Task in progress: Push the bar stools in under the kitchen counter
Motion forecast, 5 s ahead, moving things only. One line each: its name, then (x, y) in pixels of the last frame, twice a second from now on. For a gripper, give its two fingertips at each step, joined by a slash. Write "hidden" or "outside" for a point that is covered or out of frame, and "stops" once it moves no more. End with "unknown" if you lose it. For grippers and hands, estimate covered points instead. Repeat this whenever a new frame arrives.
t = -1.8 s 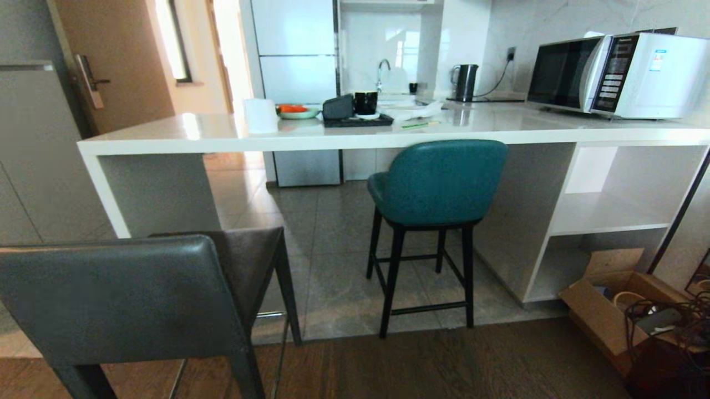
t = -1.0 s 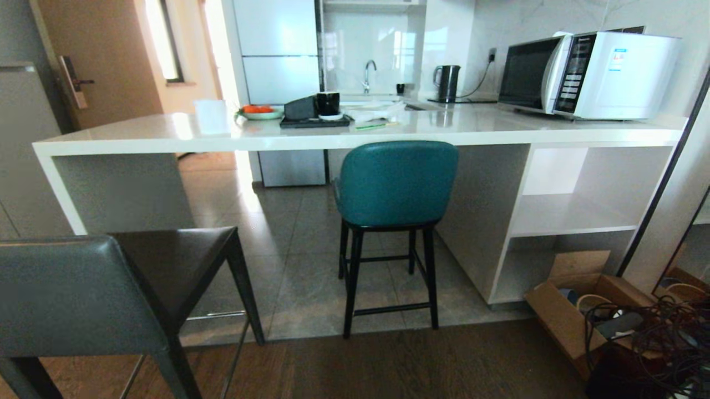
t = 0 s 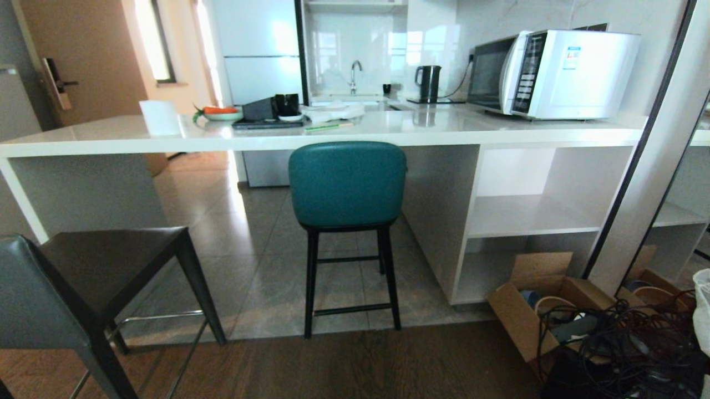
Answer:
teal bar stool: (348, 224) (349, 232) (349, 240) (349, 253) (349, 272) (349, 293) (349, 310) (349, 321) stops

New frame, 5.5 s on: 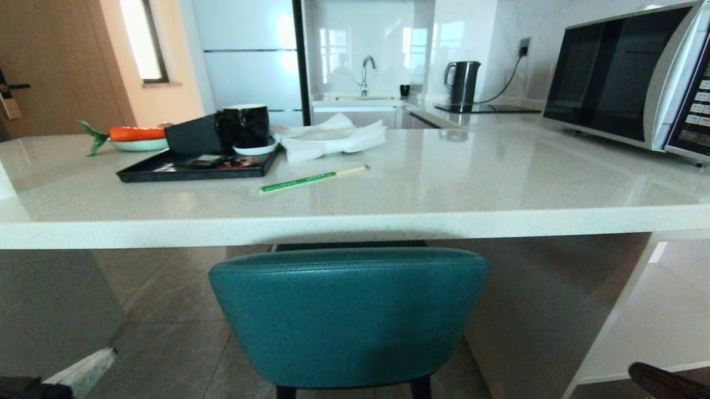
robot's left gripper: (117, 344)/(119, 344) (169, 304)/(171, 304) (196, 307)/(198, 308) (209, 291)/(211, 291) (218, 293)/(220, 293) (239, 286)/(240, 286) (244, 284)/(246, 284) (245, 284)/(246, 285) (248, 284)/(249, 284) (251, 284)/(253, 285) (254, 286)/(255, 287)
robot's right gripper: (630, 360)/(631, 358) (561, 318)/(562, 317) (503, 306)/(504, 305) (487, 296)/(488, 296) (471, 281)/(472, 281) (455, 282)/(456, 282) (447, 291)/(448, 290) stops

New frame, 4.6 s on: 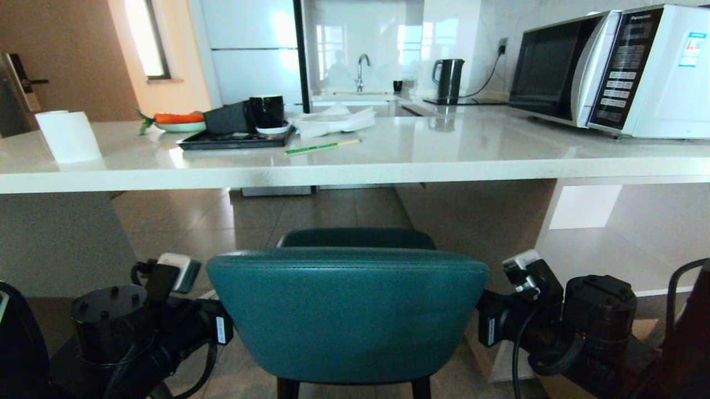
teal bar stool: (348, 315) (349, 315) (349, 315) (349, 315) (350, 314) (354, 307) (368, 305) (373, 311) stops
robot's left gripper: (252, 285)/(253, 285) (254, 287)/(255, 287) (255, 288)/(256, 288) (255, 288)/(257, 288) (255, 288)/(257, 288) (264, 274)/(265, 275) (276, 279)/(278, 279) (277, 281)/(279, 281) (213, 282)/(214, 282) (169, 262)/(171, 262) (73, 243)/(76, 242)
robot's right gripper: (445, 288)/(447, 288) (446, 289)/(447, 288) (446, 288)/(447, 288) (445, 289)/(447, 288) (445, 290)/(446, 289) (440, 278)/(441, 277) (451, 271)/(453, 271) (463, 279)/(464, 279) (510, 259)/(512, 259) (558, 235)/(559, 234) (617, 221)/(619, 221)

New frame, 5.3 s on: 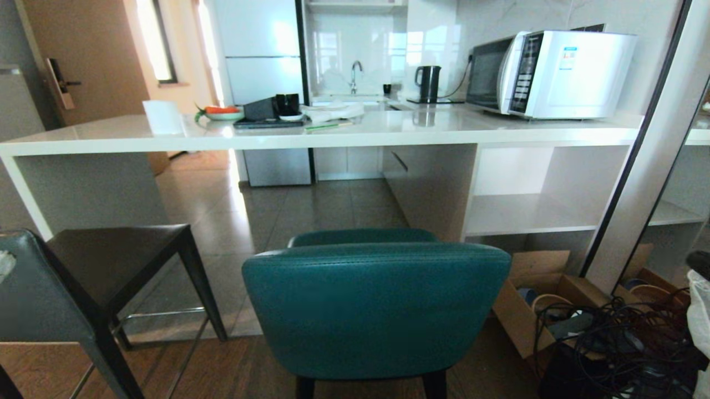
robot's left gripper: (15, 245)/(18, 245) outside outside outside outside outside outside outside stops
robot's right gripper: (685, 243)/(687, 243) outside outside outside outside outside outside outside stops

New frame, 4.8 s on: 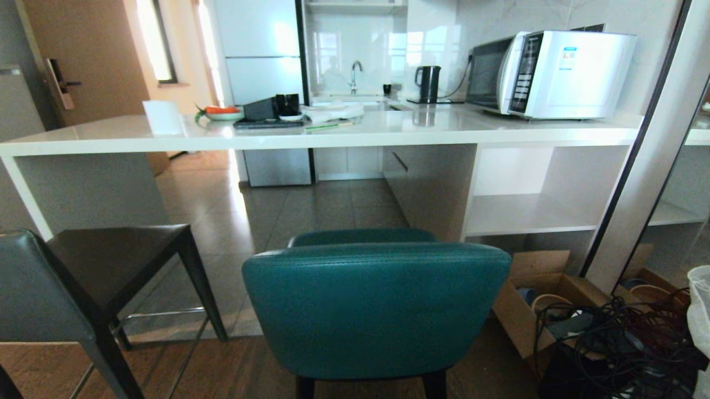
teal bar stool: (375, 313) (374, 305) (375, 301) (408, 302) (459, 303) (507, 302) (554, 300) (576, 299) (594, 298) (611, 297) (618, 296)

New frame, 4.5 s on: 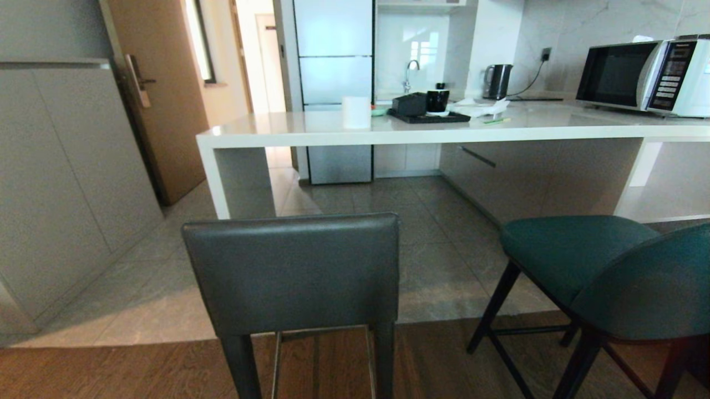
teal bar stool: (610, 297) (618, 297) (626, 296) (633, 303) (641, 311) (647, 317) stops
robot's left gripper: outside outside outside outside outside outside outside outside (70, 256)/(73, 257) (163, 255)/(165, 255) (178, 269)/(179, 269)
robot's right gripper: outside outside outside outside outside outside outside outside outside (565, 204)/(567, 203) (504, 217)/(506, 217)

